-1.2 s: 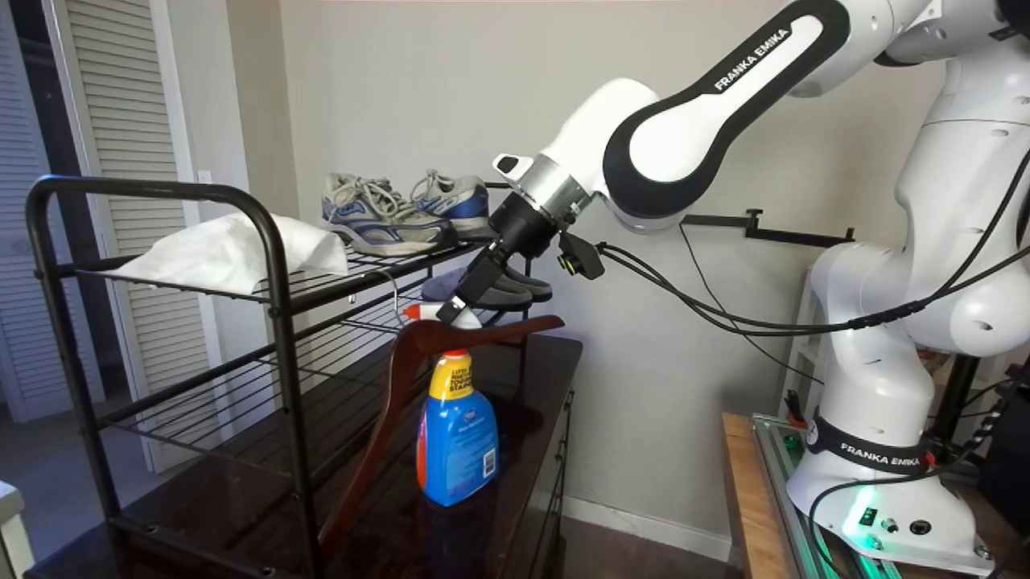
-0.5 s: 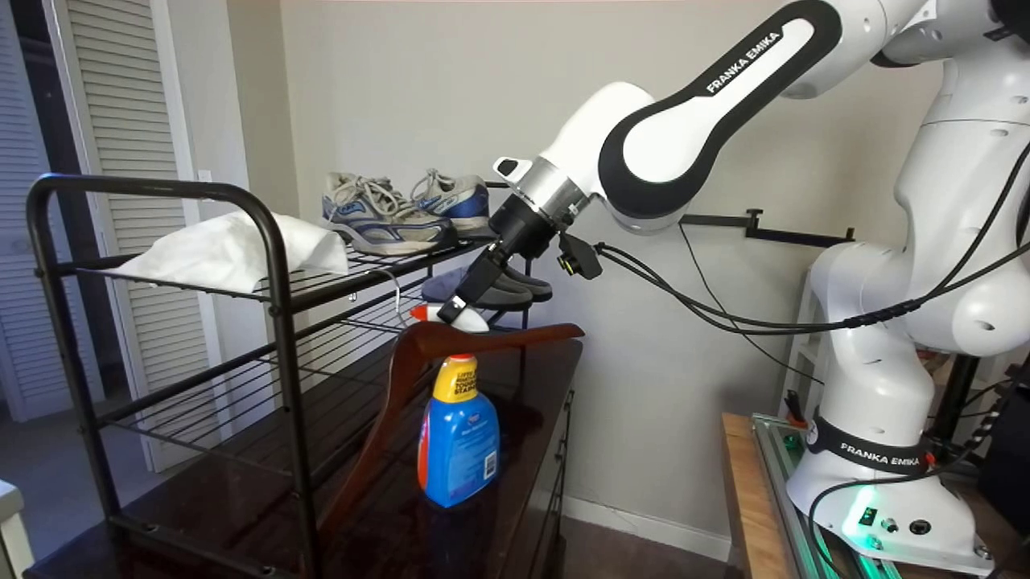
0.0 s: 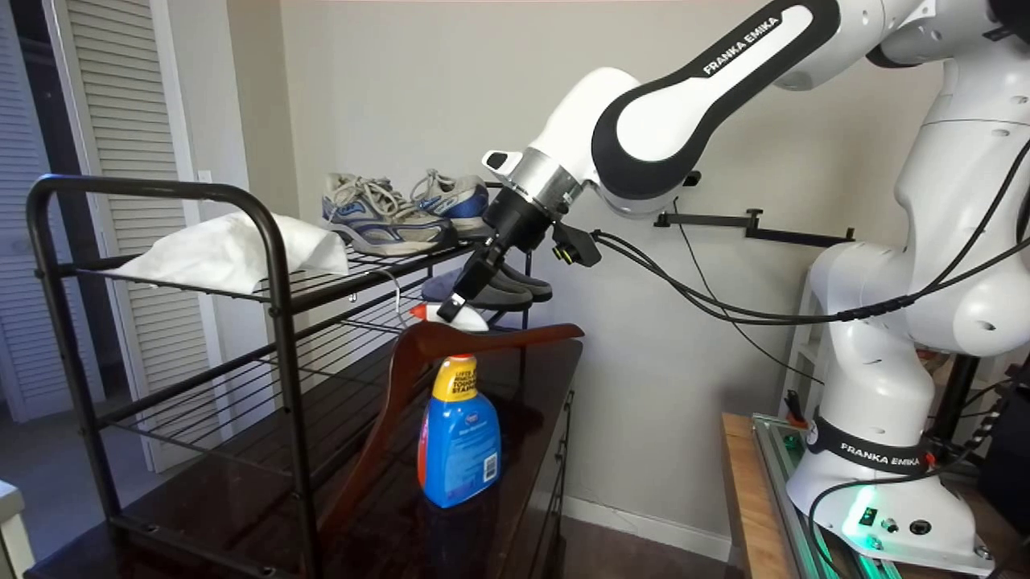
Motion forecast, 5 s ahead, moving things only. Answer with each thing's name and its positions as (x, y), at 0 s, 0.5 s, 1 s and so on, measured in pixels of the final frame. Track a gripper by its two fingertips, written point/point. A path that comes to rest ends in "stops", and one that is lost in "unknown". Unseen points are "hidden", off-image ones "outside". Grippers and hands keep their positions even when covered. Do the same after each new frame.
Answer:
blue spray bottle: (457, 423) (484, 391) (522, 367) (534, 360) (537, 355) (546, 341) stops
gripper: (444, 314)/(443, 318) (473, 298)/(470, 303) (510, 285)/(507, 290) (526, 281)/(520, 285) (532, 277)/(526, 280) (548, 270)/(540, 272) (547, 269)/(538, 270) (559, 269)/(536, 273) (585, 259)/(558, 270) (578, 255)/(568, 266) (565, 287)/(577, 303)

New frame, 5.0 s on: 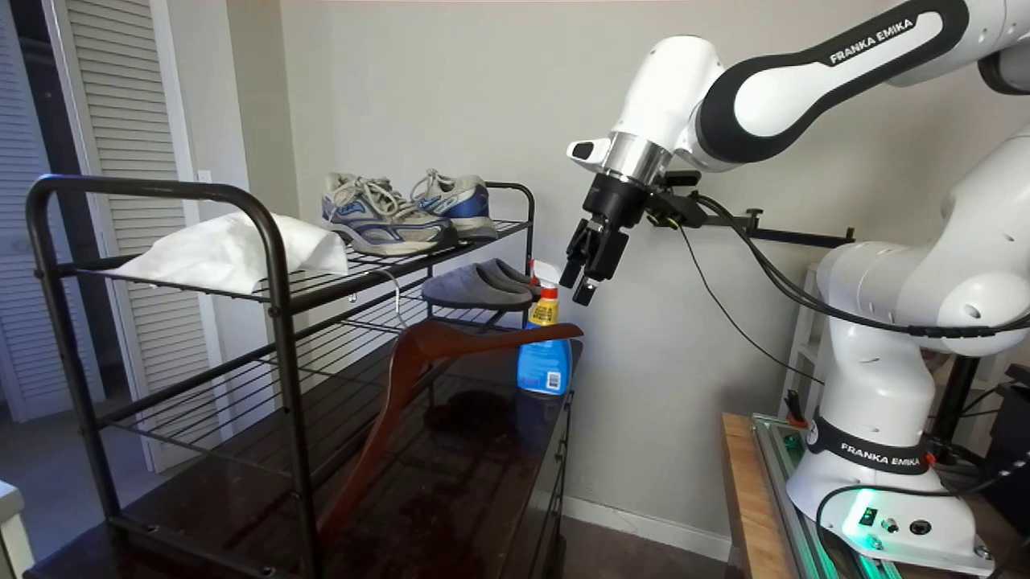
brown wooden hanger: (418, 380) (418, 380) (418, 380) (418, 380) (418, 384) (418, 386) (418, 385) (418, 386) (425, 380) (431, 371) (444, 354)
gripper: (565, 287)/(577, 303) (556, 291)/(575, 308) (530, 297)/(563, 316) (512, 305)/(552, 329) (507, 341)/(539, 364) (504, 357)/(520, 369) (498, 347)/(535, 374) (502, 356)/(525, 374) (508, 360)/(512, 363) (506, 346)/(509, 349) (508, 330)/(510, 332)

